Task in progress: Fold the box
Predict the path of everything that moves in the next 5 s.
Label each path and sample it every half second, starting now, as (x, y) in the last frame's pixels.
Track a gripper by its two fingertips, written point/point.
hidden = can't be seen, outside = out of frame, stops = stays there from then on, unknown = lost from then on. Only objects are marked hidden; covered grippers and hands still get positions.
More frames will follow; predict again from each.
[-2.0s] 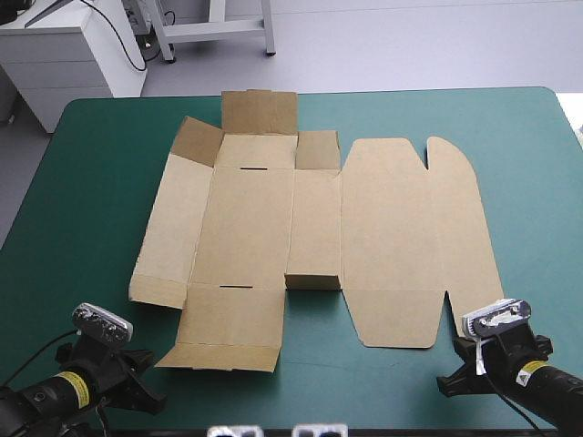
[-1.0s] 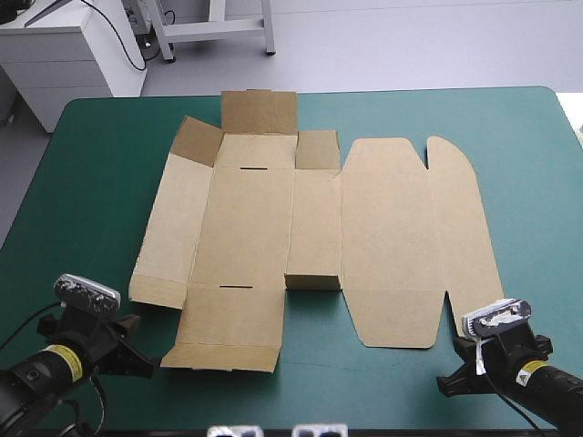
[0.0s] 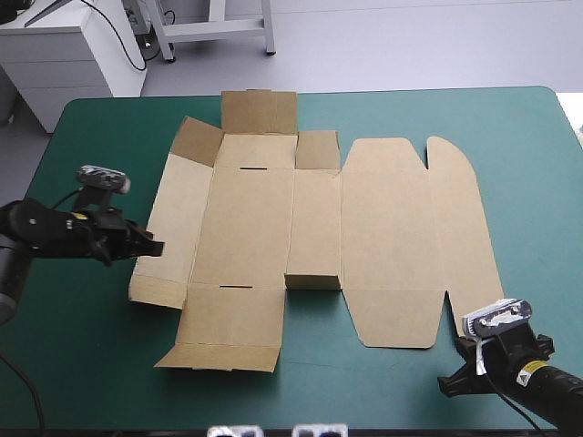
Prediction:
brown cardboard box: (314, 236) (314, 236) (314, 236) (314, 236) (316, 235) (319, 226) (345, 230) (341, 255) (335, 281) (326, 293) (316, 294)
left gripper: (147, 232)/(148, 238) (87, 238)/(89, 247) (122, 236)/(123, 245) (178, 247)/(171, 257) (180, 251)/(177, 257) (183, 228)/(181, 233) (213, 177)/(211, 181) (228, 178)/(226, 182) (242, 183)/(240, 188) (245, 187)/(243, 191) (238, 189)/(237, 194)
right gripper: (456, 343)/(460, 339) (457, 342)/(461, 338) (457, 342)/(461, 338) (456, 341)/(460, 336) (456, 340)/(460, 336) (455, 338)/(459, 334) (451, 333)/(456, 328) (454, 316)/(459, 311) (458, 299)/(462, 293) (454, 261)/(458, 256) (444, 206)/(448, 202)

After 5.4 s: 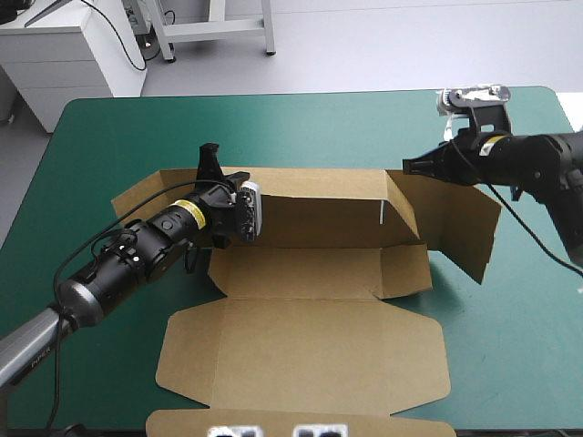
brown cardboard box: (308, 294) (299, 292) (290, 290) (280, 288) (276, 282) (278, 278) (272, 280) (267, 283) (266, 282) (267, 280) (262, 280)
left gripper: (233, 191)/(231, 196) (229, 188)/(228, 192) (226, 184)/(224, 189) (226, 183)/(224, 188) (223, 179)/(222, 184) (216, 174)/(216, 178) (216, 176)/(216, 180) (216, 178)/(216, 182) (216, 176)/(216, 180) (217, 171)/(217, 176) (218, 170)/(218, 174)
right gripper: (435, 159)/(440, 156) (417, 161)/(421, 158) (398, 163)/(403, 160) (394, 178)/(398, 175) (404, 173)/(409, 170) (415, 144)/(419, 141) (406, 139)/(411, 136) (398, 134)/(402, 131) (391, 142)/(396, 139) (385, 156)/(390, 153) (373, 192)/(376, 188)

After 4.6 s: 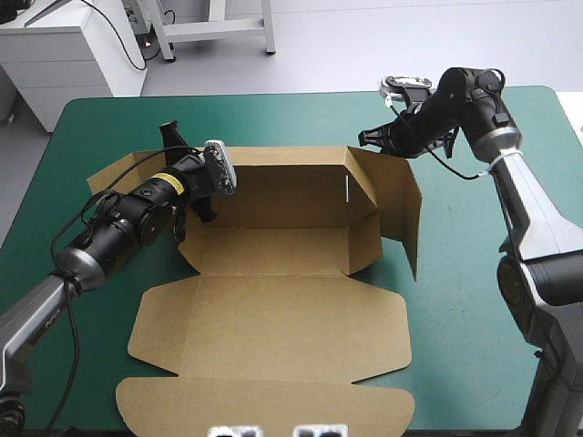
right gripper: (383, 159)/(388, 157) (369, 202)/(372, 197) (362, 213)/(364, 204) (352, 209)/(359, 200) (351, 190)/(362, 182) (376, 126)/(389, 121) (406, 122)/(416, 117) (376, 163)/(386, 160) (358, 184)/(365, 178) (360, 214)/(365, 206) (343, 229)/(355, 219)

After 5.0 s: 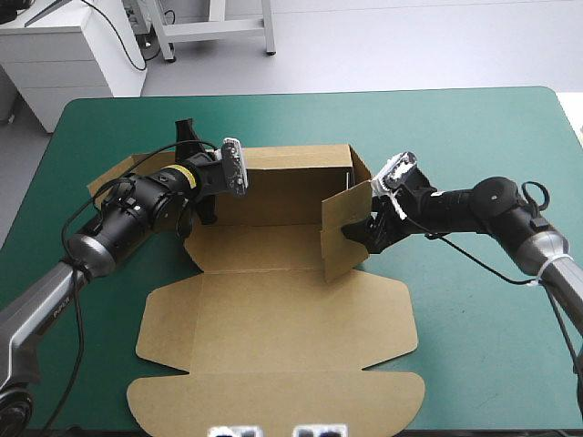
brown cardboard box: (265, 278) (284, 282) (299, 284) (314, 286) (317, 284) (323, 279) (325, 270) (325, 273) (342, 277) (351, 292) (348, 293)
left gripper: (226, 170)/(226, 175) (240, 180)/(240, 185) (250, 183)/(251, 193) (262, 173)/(284, 216) (246, 151)/(264, 179) (194, 154)/(197, 160) (133, 163)/(135, 169) (122, 170)/(123, 177) (117, 168)/(117, 176) (105, 175)/(105, 183) (106, 182)/(105, 190)
right gripper: (342, 229)/(354, 219) (335, 229)/(369, 210) (357, 212)/(371, 205) (362, 207)/(371, 201) (367, 205)/(376, 200) (375, 197)/(385, 192) (380, 184)/(389, 180) (379, 182)/(388, 178) (402, 184)/(411, 181) (406, 200)/(415, 198) (390, 201)/(408, 199)

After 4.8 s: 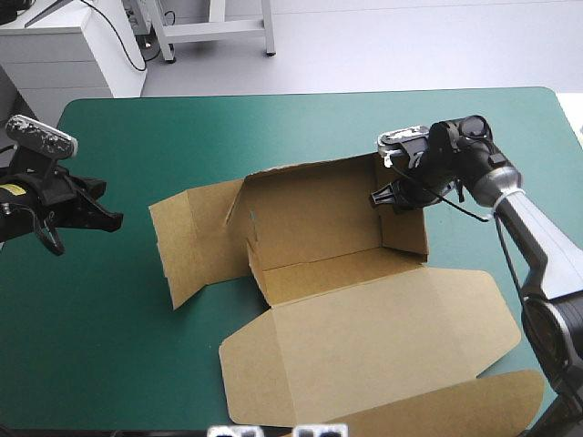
brown cardboard box: (352, 300) (344, 286) (343, 284) (343, 282) (343, 277) (346, 251) (350, 229) (344, 225) (334, 217) (324, 211) (316, 210)
left gripper: (104, 182)/(103, 190) (109, 182)/(108, 190) (110, 182)/(109, 190) (110, 182)/(109, 190) (103, 181)/(102, 189) (84, 184)/(84, 190) (136, 178)/(137, 185) (195, 166)/(195, 172) (205, 158)/(205, 165) (215, 152)/(215, 160) (222, 150)/(222, 159)
right gripper: (398, 208)/(408, 207) (380, 192)/(408, 190) (382, 188)/(410, 180) (387, 191)/(407, 183) (393, 189)/(403, 185) (413, 158)/(422, 155) (432, 137)/(441, 134) (423, 134)/(432, 132) (407, 129)/(416, 127) (392, 126)/(401, 124) (383, 126)/(392, 124)

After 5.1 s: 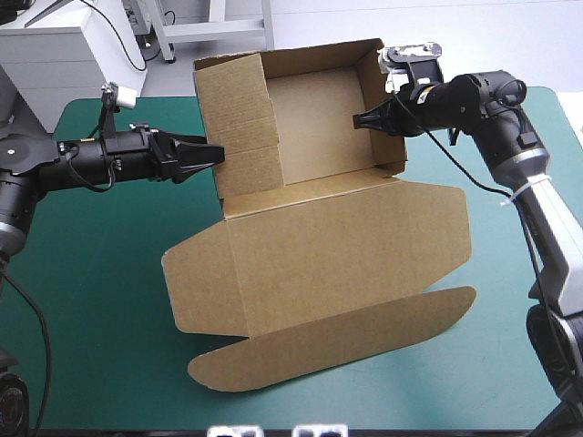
brown cardboard box: (313, 209) (314, 198) (309, 198) (305, 198) (296, 200) (291, 206) (297, 236) (303, 265) (311, 277) (319, 282) (320, 281)
left gripper: (224, 149)/(224, 158) (238, 136)/(238, 145) (252, 125)/(252, 134) (238, 121)/(238, 128) (229, 120)/(209, 124) (208, 132)/(198, 134) (217, 156)/(208, 158) (226, 181)/(218, 182) (236, 196)/(226, 196) (247, 207)/(232, 205) (258, 203)/(225, 196)
right gripper: (380, 126)/(389, 124) (388, 123)/(397, 121) (384, 126)/(394, 124) (378, 128)/(387, 126) (366, 129)/(375, 128) (366, 133)/(375, 131) (368, 160)/(377, 158) (371, 187)/(380, 185) (373, 197)/(382, 195) (375, 200)/(385, 197) (355, 203)/(402, 195)

